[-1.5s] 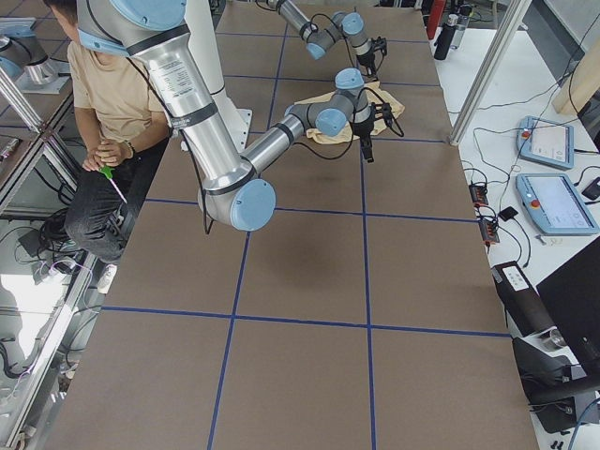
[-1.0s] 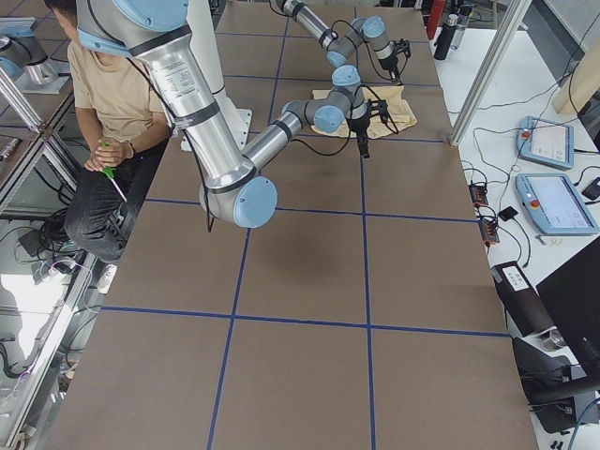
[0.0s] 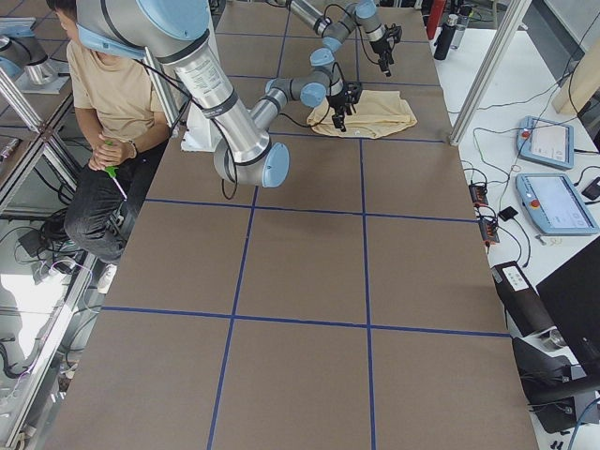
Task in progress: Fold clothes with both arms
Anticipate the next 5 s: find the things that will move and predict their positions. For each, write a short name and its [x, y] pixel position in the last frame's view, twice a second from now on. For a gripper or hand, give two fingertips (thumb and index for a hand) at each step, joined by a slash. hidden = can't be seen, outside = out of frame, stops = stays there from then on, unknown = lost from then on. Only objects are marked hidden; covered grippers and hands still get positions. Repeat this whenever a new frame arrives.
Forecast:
pale yellow garment: [363, 114] [363, 114] [363, 114] [358, 118] [352, 122] [346, 127] stops
hand on the left: [106, 163]/[103, 170] [108, 117]/[110, 121] [109, 71]/[116, 72] [109, 59]/[117, 60] [108, 59]/[115, 59] stops
hand on the right: [103, 139]/[97, 148] [109, 140]/[102, 149] [114, 142]/[106, 150] stops
robot's right gripper: [350, 116]/[345, 131] [344, 124]/[340, 135] [340, 129]/[337, 136] [337, 134]/[337, 135] [329, 146]/[329, 146] [314, 148]/[314, 148] [318, 140]/[317, 146] [336, 119]/[334, 132] [343, 123]/[343, 133] [346, 127]/[347, 135] [348, 127]/[349, 135]

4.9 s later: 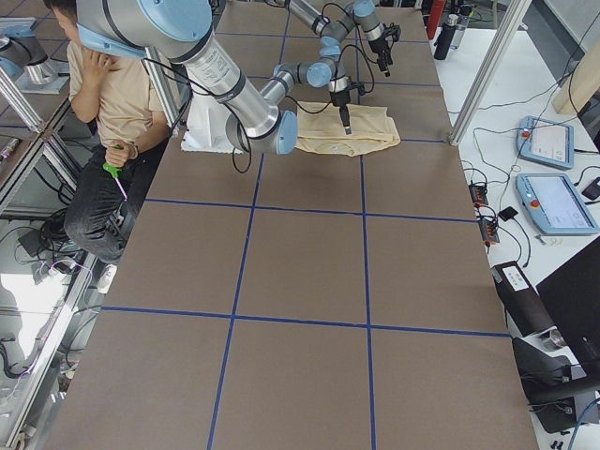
hand on the left: [106, 58]/[112, 58] [106, 58]/[112, 59] [107, 59]/[113, 60] [107, 59]/[114, 61] [107, 59]/[114, 61] [106, 58]/[113, 59] [103, 54]/[109, 51] [102, 52]/[106, 46] [103, 55]/[109, 51] [101, 56]/[107, 57] [101, 56]/[107, 57]
robot's left gripper: [392, 66]/[389, 77] [392, 66]/[389, 77] [392, 66]/[389, 77] [392, 66]/[389, 77] [392, 66]/[389, 77] [392, 66]/[389, 77] [385, 65]/[382, 75] [348, 77]/[346, 83] [316, 90]/[314, 95] [307, 98]/[306, 103] [303, 104]/[303, 106]
robot's right gripper: [348, 127]/[349, 134] [350, 131]/[351, 138] [351, 132]/[352, 139] [352, 134]/[354, 141] [356, 143]/[360, 147] [354, 155]/[360, 161] [347, 130]/[350, 141] [324, 121]/[323, 136] [311, 126]/[309, 142] stops

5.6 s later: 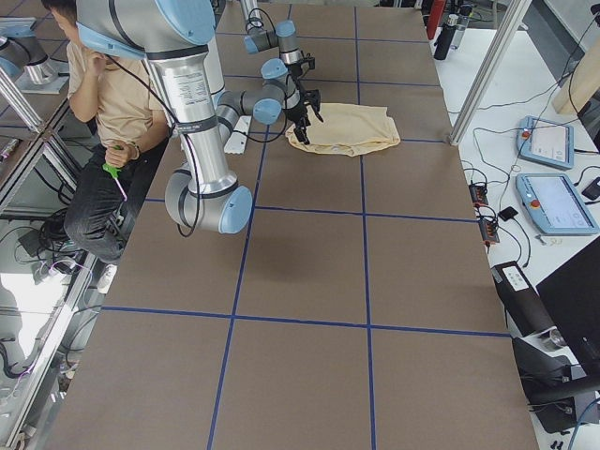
hand on the left: [101, 56]/[107, 56] [87, 51]/[88, 46] [73, 47]/[70, 36] [67, 46]/[62, 33] [73, 56]/[66, 43] [99, 150]/[98, 157] [105, 156]/[104, 166] [107, 155]/[106, 165] stops
robot's right gripper: [309, 127]/[308, 144] [308, 128]/[306, 145] [309, 128]/[304, 143] [308, 130]/[302, 142] [305, 134]/[299, 145] [304, 137]/[299, 147] [302, 143]/[301, 146] stops

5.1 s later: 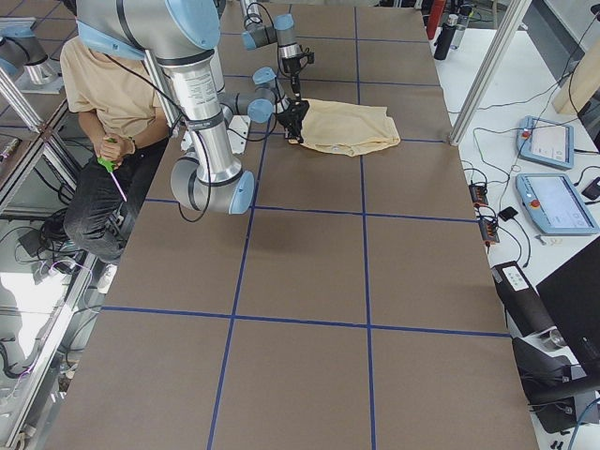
pale yellow garment: [344, 127] [334, 126] [325, 125] [318, 124] [324, 126] [330, 127] [334, 129] stops
hand on the left: [107, 151]/[106, 161] [108, 155]/[106, 165] [108, 159]/[107, 169] stops
robot's left gripper: [300, 103]/[300, 103] [295, 94]/[295, 94] [283, 86]/[283, 86] [284, 81]/[284, 81] [309, 85]/[309, 85] [332, 85]/[332, 85] [344, 93]/[344, 93] [350, 89]/[351, 92] [359, 72]/[357, 82] stops
robot's right gripper: [302, 143]/[302, 143] [299, 135]/[299, 135] [281, 126]/[281, 126] [289, 121]/[289, 121] [319, 123]/[319, 123] [339, 124]/[338, 124] [350, 130]/[350, 130] [358, 126]/[356, 134] [352, 112]/[349, 127] [340, 122]/[339, 129] [347, 127]/[347, 127]

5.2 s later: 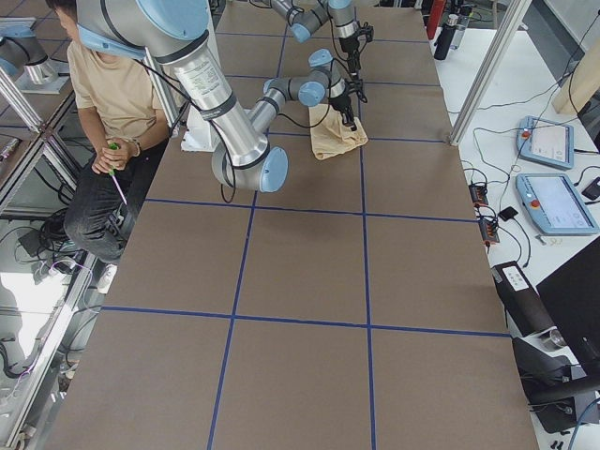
robot's left gripper: [360, 71]/[357, 81] [359, 71]/[357, 81] [359, 71]/[357, 80] [355, 60]/[351, 69] [354, 27]/[347, 38] outside outside outside outside stops
robot's right gripper: [354, 130]/[354, 130] [366, 138]/[366, 138] [372, 123]/[372, 134] [377, 117]/[377, 132] [374, 141]/[379, 158] [356, 200]/[365, 223] [308, 268]/[313, 300] [285, 291]/[285, 324] [302, 281]/[300, 313] stops

